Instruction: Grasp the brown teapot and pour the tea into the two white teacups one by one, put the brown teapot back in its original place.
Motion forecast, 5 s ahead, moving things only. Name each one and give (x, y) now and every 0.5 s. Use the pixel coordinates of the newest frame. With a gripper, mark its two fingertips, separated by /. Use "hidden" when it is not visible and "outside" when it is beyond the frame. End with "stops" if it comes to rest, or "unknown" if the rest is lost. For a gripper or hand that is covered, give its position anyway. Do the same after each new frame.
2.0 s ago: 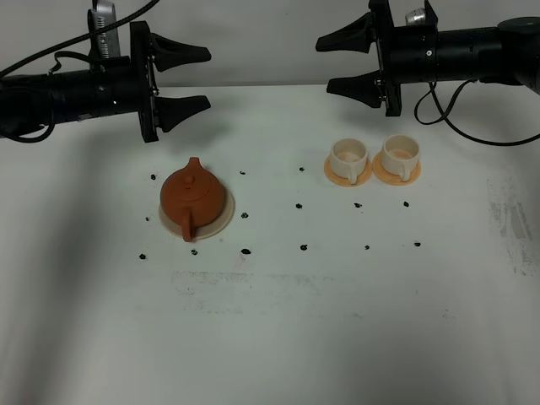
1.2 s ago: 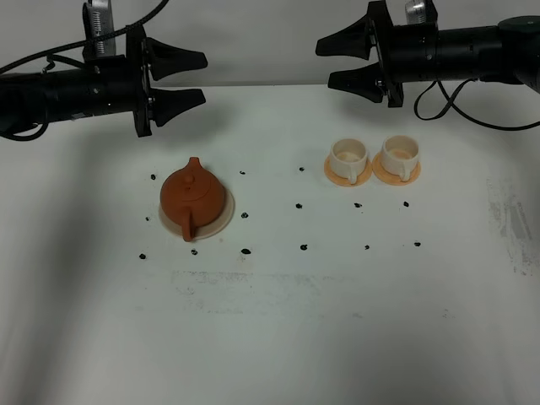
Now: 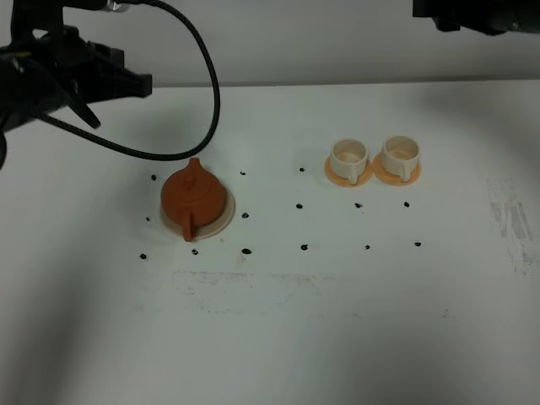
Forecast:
left gripper: (151, 85)/(124, 61) (195, 120)/(162, 81) (200, 133)/(172, 91) (204, 140)/(178, 97) (208, 150)/(186, 108) (212, 154)/(193, 113) (218, 146)/(205, 106) (217, 138)/(209, 105) (215, 130)/(213, 105) (200, 129)/(193, 118) (203, 152)/(193, 140)
right gripper: (413, 8)/(436, 24) (482, 69)/(480, 40) outside outside outside outside outside outside outside outside outside

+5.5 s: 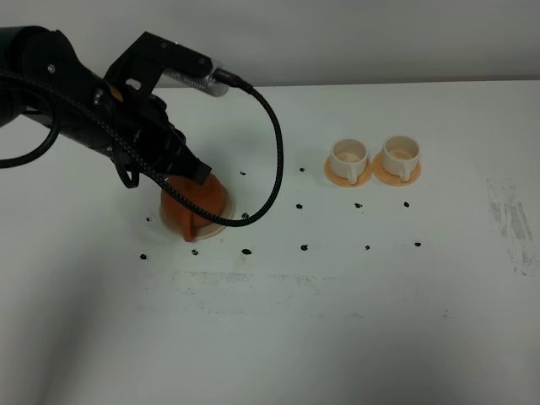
left gripper: (207, 175)/(194, 163) (209, 221)/(191, 201) (199, 209)/(169, 191) (194, 231)/(150, 226) (198, 236)/(157, 237) (191, 236)/(154, 238) (189, 236)/(154, 237) (193, 235)/(158, 237) (188, 234)/(153, 235) (179, 235)/(143, 233) (166, 238)/(134, 228)

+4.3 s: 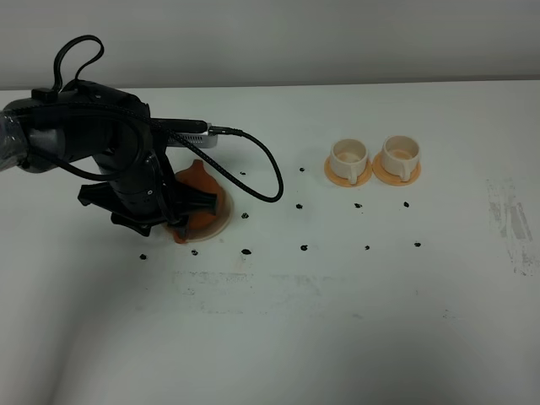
brown teapot: (192, 199) (191, 201) (191, 202) (191, 202) (192, 202) (192, 202) (192, 201) (195, 183) (200, 157) (205, 130) (235, 114)
left gripper: (184, 234)/(148, 235) (172, 237)/(138, 230) (163, 240)/(132, 225) (173, 233)/(142, 222) (182, 229)/(150, 221) (178, 235)/(153, 226) (173, 233)/(158, 227) (174, 216)/(164, 210) (177, 188)/(168, 183) (181, 161)/(171, 156) (209, 143)/(200, 138)

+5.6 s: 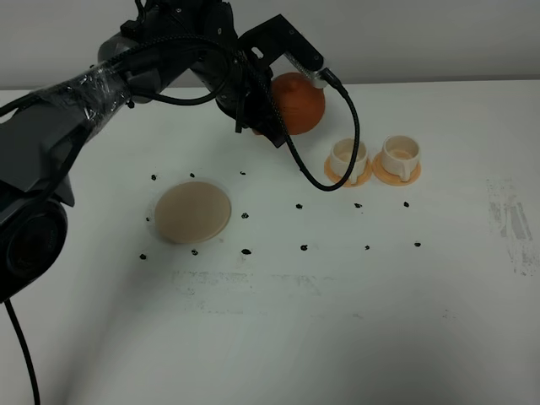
brown teapot: (294, 104) (300, 106) (305, 109) (305, 112) (305, 116) (307, 120) (308, 117) (308, 114) (308, 115) (317, 119) (318, 117)
left gripper: (267, 132)/(258, 126) (273, 129)/(265, 123) (277, 127)/(270, 120) (276, 125)/(270, 117) (274, 123)/(269, 115) (276, 122)/(273, 114) (277, 118)/(275, 110) (279, 115)/(278, 106) (281, 112)/(281, 104) (290, 112)/(291, 104) (292, 110)/(294, 102)

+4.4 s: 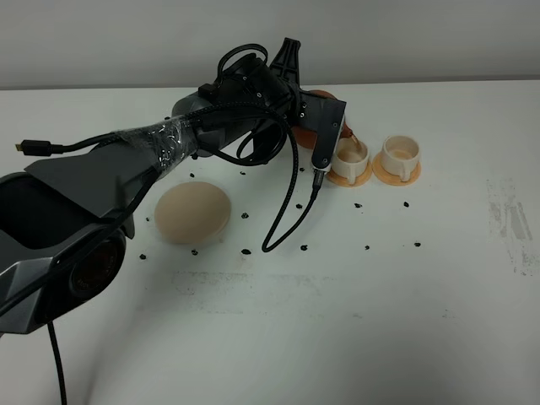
brown teapot: (316, 119) (318, 118) (319, 117) (321, 115) (321, 111) (320, 109) (318, 108) (319, 106) (319, 104) (318, 111) (315, 121)
left gripper: (289, 113)/(290, 105) (292, 110)/(293, 102) (294, 108)/(296, 100) (297, 104)/(299, 97) (298, 100)/(301, 92) (298, 97)/(301, 89) (298, 95)/(301, 88) (299, 93)/(303, 85) (300, 91)/(305, 84) (297, 99)/(300, 92) (291, 114)/(292, 106)

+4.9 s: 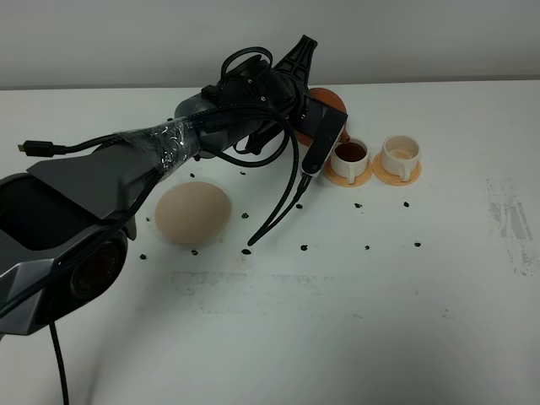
brown teapot: (317, 117) (308, 134) (298, 150) (289, 166) (280, 180) (271, 194) (294, 109) (330, 88) (349, 94) (357, 99) (355, 100)
left gripper: (294, 106)/(296, 99) (282, 137)/(280, 130) (270, 168)/(264, 161) (260, 191)/(251, 184) (252, 204)/(244, 197) (245, 218)/(236, 211) (267, 134)/(259, 128) (303, 112)/(295, 105) (317, 109)/(311, 102) (325, 106)/(322, 97) (323, 99)/(323, 90)

